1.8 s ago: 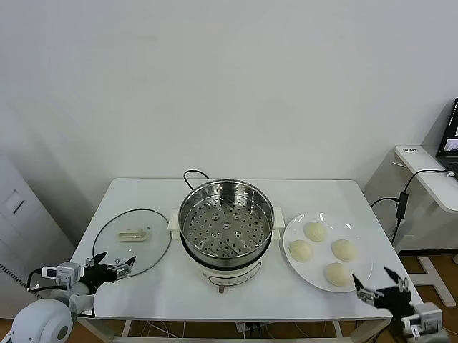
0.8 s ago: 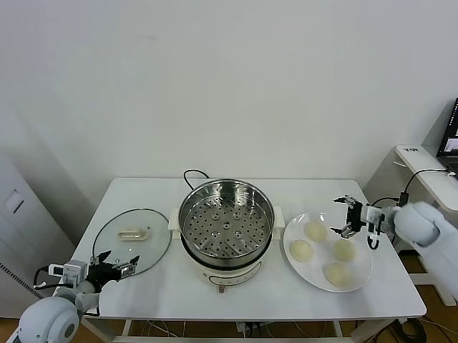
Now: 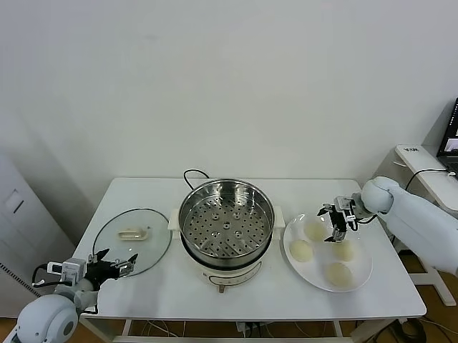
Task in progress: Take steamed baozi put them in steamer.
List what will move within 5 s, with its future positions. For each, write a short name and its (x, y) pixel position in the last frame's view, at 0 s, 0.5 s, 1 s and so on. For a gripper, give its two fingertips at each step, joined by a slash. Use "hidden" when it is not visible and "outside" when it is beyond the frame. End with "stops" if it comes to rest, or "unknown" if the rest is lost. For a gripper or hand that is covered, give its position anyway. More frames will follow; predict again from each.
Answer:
white baozi: (315, 231) (315, 231) (315, 231) (292, 202) (270, 173) (250, 188) (230, 203) (228, 207) stops
robot's right gripper: (317, 218)/(323, 241) (314, 224)/(318, 240) (316, 221)/(319, 233) (299, 184)/(305, 196) (249, 170)/(260, 180) (225, 192)/(239, 196) (224, 206)/(237, 208) (219, 207)/(244, 212) (249, 190)/(274, 205) (303, 197)/(318, 220) (302, 219)/(312, 243)

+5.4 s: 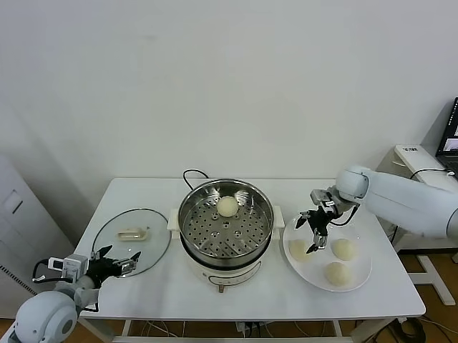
white baozi: (301, 250) (301, 250) (292, 231) (281, 206) (263, 196) (234, 208) (205, 220) stops
robot's right gripper: (298, 233)/(307, 257) (297, 243)/(303, 263) (300, 240)/(305, 253) (288, 199)/(292, 212) (243, 186)/(244, 200) (213, 205)/(213, 218) (205, 215)/(205, 232) (232, 195)/(234, 219) (308, 207)/(317, 233) (331, 239)/(344, 265) (335, 252)/(350, 278)

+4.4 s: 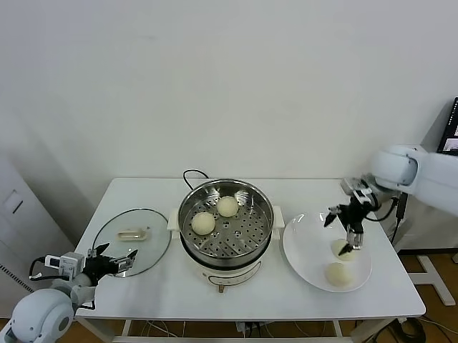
white baozi: (337, 274) (337, 274) (337, 274) (313, 245) (290, 217) (263, 199) (224, 227) (225, 242) stops
robot's right gripper: (329, 234)/(342, 260) (335, 250)/(349, 275) (335, 263)/(349, 286) (335, 264)/(341, 277) (308, 211)/(315, 223) (246, 195)/(258, 205) (217, 231)/(232, 234) (217, 248)/(235, 247) (215, 230)/(244, 232) (275, 190)/(299, 206) (337, 204)/(355, 227)

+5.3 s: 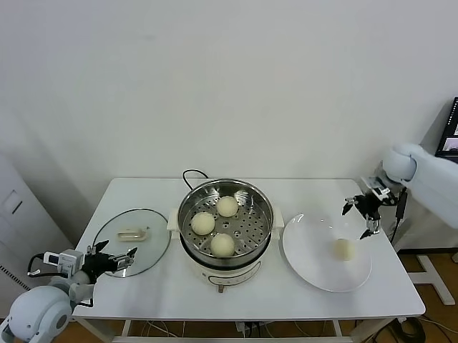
white baozi: (343, 249) (343, 249) (343, 249) (329, 226) (302, 208) (270, 205) (259, 214) (250, 223) stops
robot's left gripper: (106, 246)/(133, 252) (107, 246)/(134, 252) (107, 246)/(134, 252) (106, 244)/(134, 251) (108, 244)/(135, 251) (108, 244)/(135, 251) (106, 245)/(133, 251) (105, 245)/(133, 251) (107, 242)/(135, 248) (101, 233)/(128, 243) (105, 220)/(124, 239)
robot's right gripper: (346, 218)/(361, 241) (339, 233)/(352, 256) (341, 244)/(348, 257) (336, 223)/(342, 235) (297, 198)/(301, 211) (261, 199)/(263, 211) (252, 214)/(253, 227) (247, 199)/(247, 223) (258, 153)/(245, 173) (305, 151)/(283, 162) (351, 183)/(325, 188)

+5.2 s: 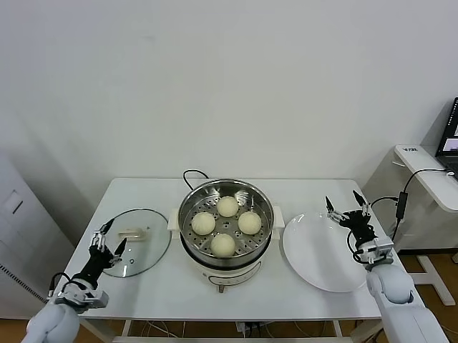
glass lid with cream handle: (132, 242) (132, 242) (128, 238) (120, 230) (113, 218) (126, 201) (160, 201) (199, 206) (221, 212) (226, 217) (226, 218)
robot's left gripper: (112, 222)/(124, 241) (125, 224)/(128, 241) (131, 216)/(132, 229) (124, 218)/(124, 222) (115, 205)/(116, 206) (120, 177)/(121, 179) (161, 182)/(161, 183) (202, 188)/(203, 189) (224, 193)/(224, 195) (230, 199)/(230, 200) (227, 198)/(227, 203)
robot's right gripper: (358, 191)/(331, 195) (366, 203)/(339, 207) (372, 208)/(344, 211) (372, 205)/(343, 208) (375, 205)/(346, 209) (376, 202)/(347, 206) (378, 201)/(349, 204) stops

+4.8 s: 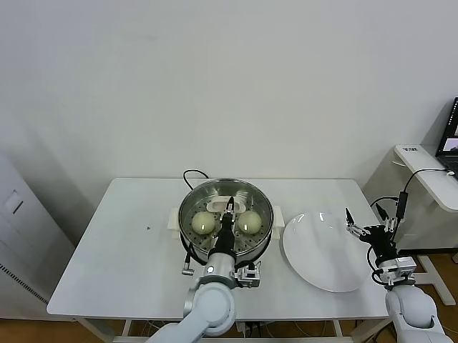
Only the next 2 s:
robot's left gripper: (229, 199)/(229, 201) (215, 199)/(220, 212) (172, 171)/(198, 190) (131, 186)/(157, 193) (113, 205)/(139, 208)
robot's right gripper: (381, 204)/(351, 207) (379, 203)/(351, 206) (375, 206)/(348, 207) (372, 210)/(345, 211) (371, 217)/(344, 217)

